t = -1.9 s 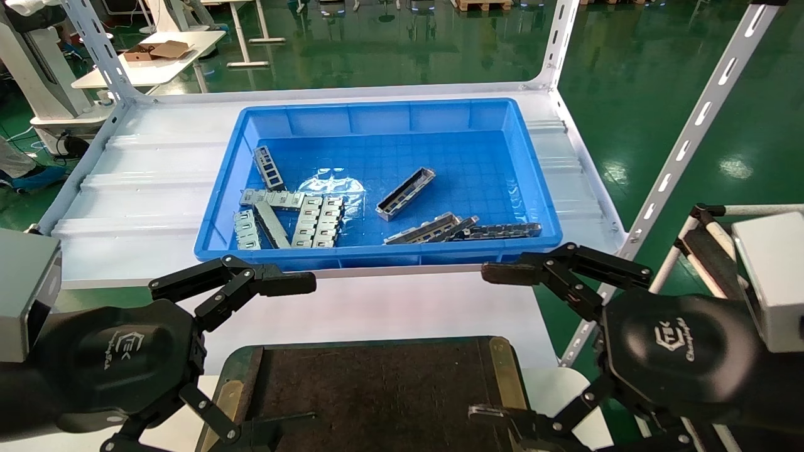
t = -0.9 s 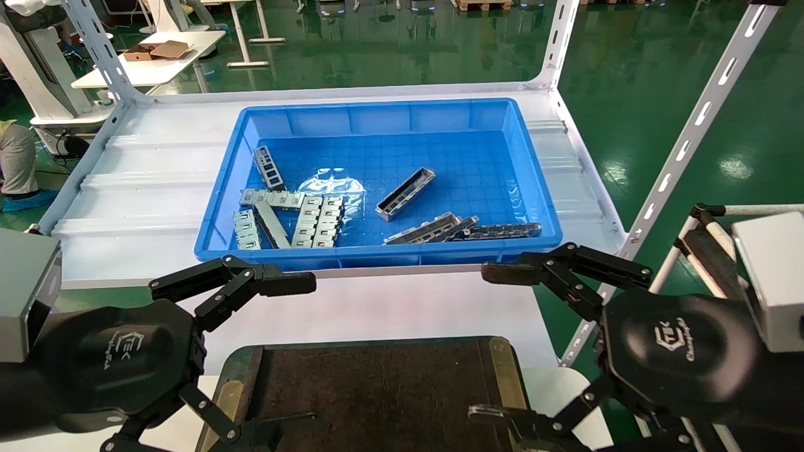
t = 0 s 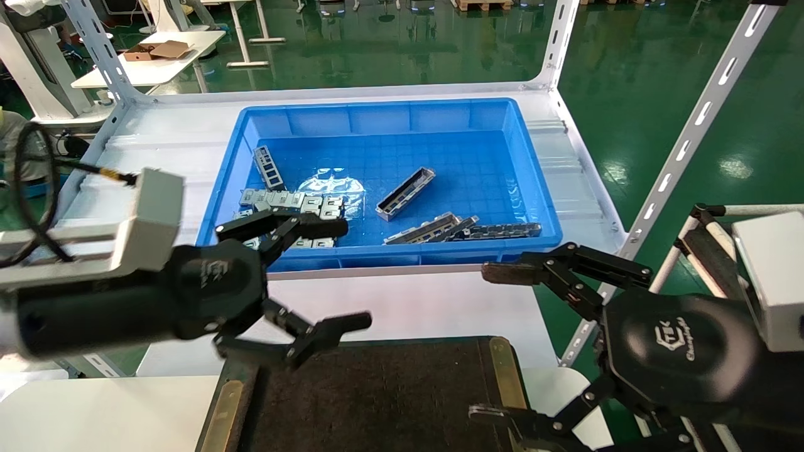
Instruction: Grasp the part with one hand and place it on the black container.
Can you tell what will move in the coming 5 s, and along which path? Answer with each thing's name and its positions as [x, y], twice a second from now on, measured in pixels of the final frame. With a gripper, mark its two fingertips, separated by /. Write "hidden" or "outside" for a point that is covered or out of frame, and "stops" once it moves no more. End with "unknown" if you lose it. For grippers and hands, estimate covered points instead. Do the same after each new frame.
silver metal bracket: [406, 193] [406, 193] [406, 193] [406, 193] [406, 193] [406, 193] [406, 192] [407, 183] [400, 147] [440, 146] [448, 202]
robot's left gripper: [347, 307]/[331, 231] [398, 226]/[373, 178] [415, 190]/[384, 156] [406, 191]/[373, 164] [402, 197]/[367, 173] [396, 201]/[363, 180] [397, 205]/[371, 190] [396, 195]/[384, 188] [395, 162]/[385, 157] [423, 160]/[414, 152] [423, 224]/[416, 214]
robot's right gripper: [508, 393]/[510, 285] [508, 393]/[510, 285] [508, 393]/[510, 285] [508, 393]/[510, 285] [508, 393]/[510, 285] [505, 389]/[507, 287] [494, 371]/[497, 299] [487, 346]/[489, 318] [486, 335]/[487, 329] stops

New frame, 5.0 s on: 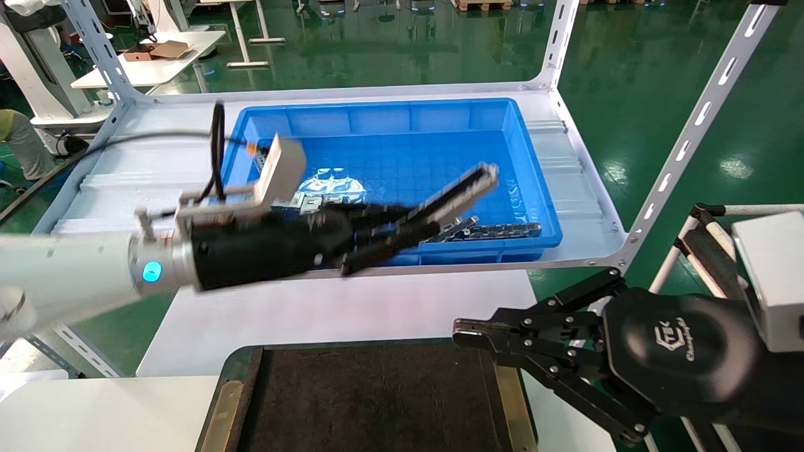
silver metal bracket: [448, 202] [445, 368] [428, 393] [416, 378] [410, 372] [406, 377] stops
robot's left gripper: [423, 224]/[416, 214] [427, 370]/[419, 360] [423, 421]/[413, 418] [416, 383]/[406, 383] [411, 382]/[401, 384] [406, 390]/[396, 392] [405, 395]/[394, 396] [408, 395]/[392, 398] [417, 381]/[387, 385] [437, 366]/[399, 361] [444, 380]/[405, 357]
robot's right gripper: [486, 334]/[487, 329] [486, 334]/[487, 329] [486, 334]/[487, 329] [486, 334]/[487, 329] [486, 334]/[487, 329] [486, 334]/[487, 329] [486, 335]/[487, 329] [487, 344]/[488, 320] [493, 368]/[496, 301] [504, 387]/[506, 288] [508, 393]/[510, 285]

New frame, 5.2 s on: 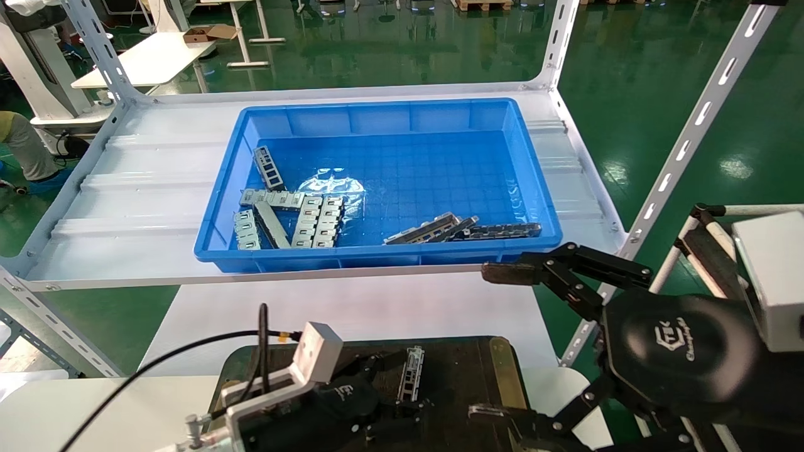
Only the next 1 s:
robot's left gripper: [435, 385]/[398, 353] [395, 400]/[366, 348] [371, 413]/[349, 345]

